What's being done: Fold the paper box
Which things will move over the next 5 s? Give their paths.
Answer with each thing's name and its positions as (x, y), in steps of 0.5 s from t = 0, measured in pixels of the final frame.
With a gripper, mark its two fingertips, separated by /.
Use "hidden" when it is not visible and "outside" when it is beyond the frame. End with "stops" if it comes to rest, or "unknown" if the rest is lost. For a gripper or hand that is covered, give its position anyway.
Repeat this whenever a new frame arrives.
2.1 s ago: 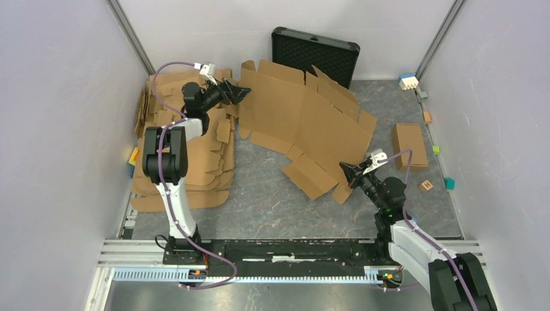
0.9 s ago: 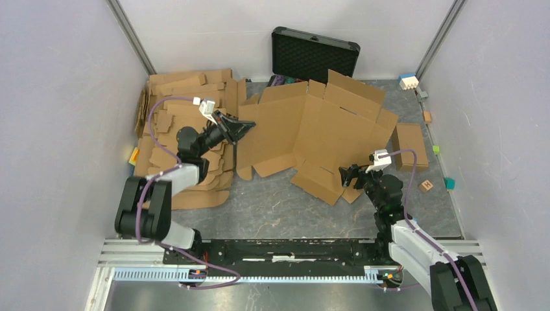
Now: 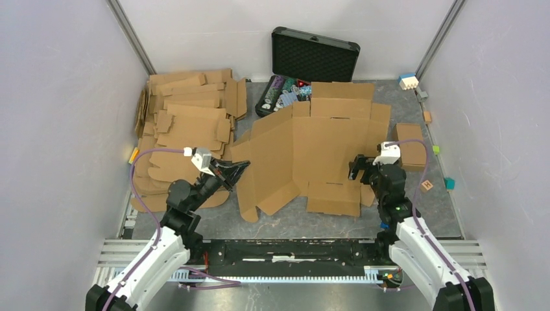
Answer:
flat cardboard box blank: (313, 151) (312, 151) (312, 153) (311, 155) (308, 156) (308, 159) (307, 157) (306, 155) (305, 155) (303, 155) (314, 164)
robot's left gripper: (249, 161)/(249, 161) (250, 165)/(250, 165) (251, 165)/(251, 165) (249, 157)/(249, 157) (247, 154)/(247, 154) (244, 150)/(244, 150) (245, 147)/(245, 147) (246, 144)/(246, 144) (248, 139)/(248, 139) (245, 138)/(245, 138) (234, 143)/(247, 142)
robot's right gripper: (351, 162)/(374, 163) (354, 146)/(379, 145) (350, 144)/(375, 140) (360, 160)/(386, 159) (334, 167)/(352, 158) (310, 210)/(324, 192) (303, 217)/(316, 196) (297, 211)/(311, 191) (297, 207)/(310, 188) (301, 202)/(313, 185) (306, 191)/(321, 177)

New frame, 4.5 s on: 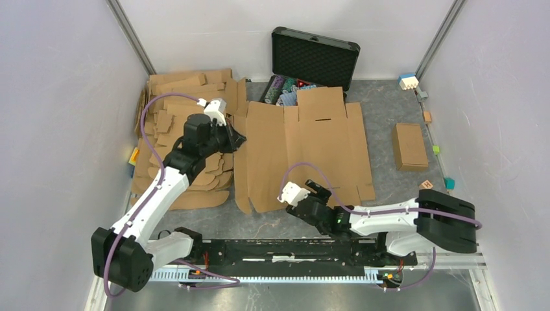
flat cardboard box blank: (303, 155) (315, 165) (327, 176) (324, 182) (315, 181) stops
robot's left gripper: (246, 138)/(246, 138) (232, 143)/(247, 143) (257, 163)/(275, 174) (246, 150)/(267, 160) (291, 190)/(301, 214) (311, 206)/(314, 231) (319, 213)/(320, 227) (317, 213)/(318, 218) (318, 202)/(319, 206) (318, 191)/(320, 195) (313, 188)/(316, 195)
robot's right gripper: (302, 200)/(314, 184) (306, 191)/(322, 177) (317, 187)/(333, 179) (307, 188)/(322, 181) (299, 184)/(316, 175) (343, 165)/(367, 166) (362, 165)/(388, 170) (355, 180)/(373, 182) (349, 193)/(350, 193) stops

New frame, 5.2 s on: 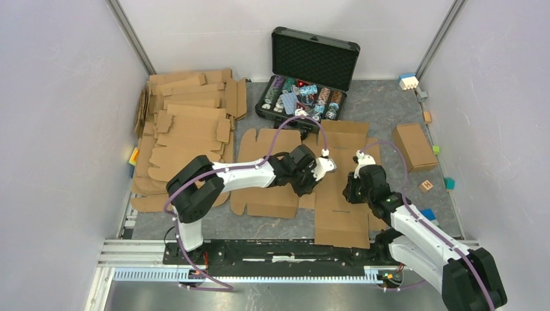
robot's left gripper: (311, 191)/(311, 192) (311, 192)/(312, 194) (311, 207)/(311, 207) (311, 210)/(311, 210) (311, 203)/(311, 203) (309, 200)/(309, 200) (306, 197)/(306, 197) stops
robot's right gripper: (344, 192)/(345, 192) (343, 192)/(344, 192) (342, 192)/(344, 192) (342, 192)/(344, 192) (342, 192)/(344, 192) (340, 184)/(363, 185) (356, 201)/(380, 211) (355, 215)/(374, 233) (357, 201)/(369, 223) (370, 194)/(388, 214) (367, 196)/(390, 208)

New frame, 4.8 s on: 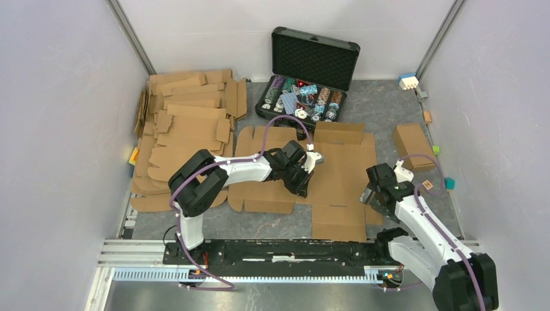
flat cardboard box blank: (308, 175) (310, 176) (310, 176) (310, 175) (310, 174) (320, 179) (321, 180) (322, 179) (323, 179) (324, 178) (304, 178)
robot's left gripper: (305, 195)/(305, 195) (297, 195)/(300, 197) (253, 150)/(275, 156) (230, 181)/(250, 181) (229, 183)/(249, 180) (235, 181)/(253, 179) (246, 190)/(260, 185) (253, 188)/(261, 185) (260, 182)/(260, 182) (264, 167)/(264, 167) (241, 167)/(241, 167)
robot's right gripper: (369, 203)/(391, 216) (342, 178)/(363, 182) (310, 190)/(322, 186) (317, 186)/(331, 182) (336, 184)/(336, 184) (353, 181)/(353, 181) (354, 181)/(354, 181) (355, 182)/(355, 182) (355, 183)/(355, 183) (344, 185)/(354, 185) (343, 176)/(361, 175)

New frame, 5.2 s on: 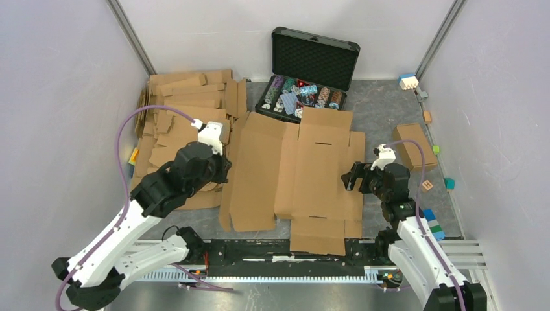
flat cardboard box blank: (295, 178) (287, 175) (284, 167) (284, 164) (283, 159) (285, 143) (287, 128) (292, 124) (298, 124) (298, 128) (294, 133)
robot's left gripper: (231, 163)/(231, 163) (221, 162)/(221, 162) (226, 162)/(226, 162) (213, 164)/(225, 165) (212, 166)/(214, 166) (212, 164)/(212, 164) (224, 141)/(224, 141) (252, 138)/(252, 138) (247, 147)/(247, 147) (239, 162)/(239, 162) (211, 167)/(233, 165)
robot's right gripper: (342, 176)/(363, 176) (342, 176)/(355, 176) (343, 161)/(344, 160) (345, 154)/(345, 154) (346, 152)/(346, 152) (347, 148)/(347, 148) (343, 125)/(343, 125) (342, 121)/(342, 121) (339, 140)/(344, 137) (346, 145)/(346, 145) (347, 145)/(347, 145)

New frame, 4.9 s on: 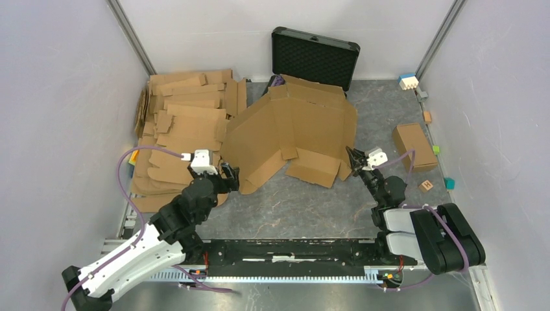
flat cardboard box blank: (294, 133) (292, 132) (294, 127) (296, 125) (294, 125) (300, 124) (306, 124) (312, 125) stops
robot's left gripper: (217, 168)/(237, 167) (216, 159)/(238, 159) (233, 155)/(233, 155) (220, 157)/(235, 158) (207, 137)/(228, 134) (218, 126)/(232, 124) (231, 134)/(231, 134) (247, 142)/(247, 142) stops
robot's right gripper: (347, 146)/(347, 145) (346, 146)/(347, 145) (344, 151)/(354, 147) (346, 154)/(354, 152) (346, 154)/(354, 151) (347, 153)/(354, 150) (346, 156)/(355, 153) (353, 160)/(365, 160) (357, 161)/(366, 164) (360, 157)/(368, 161) (355, 156)/(358, 158)

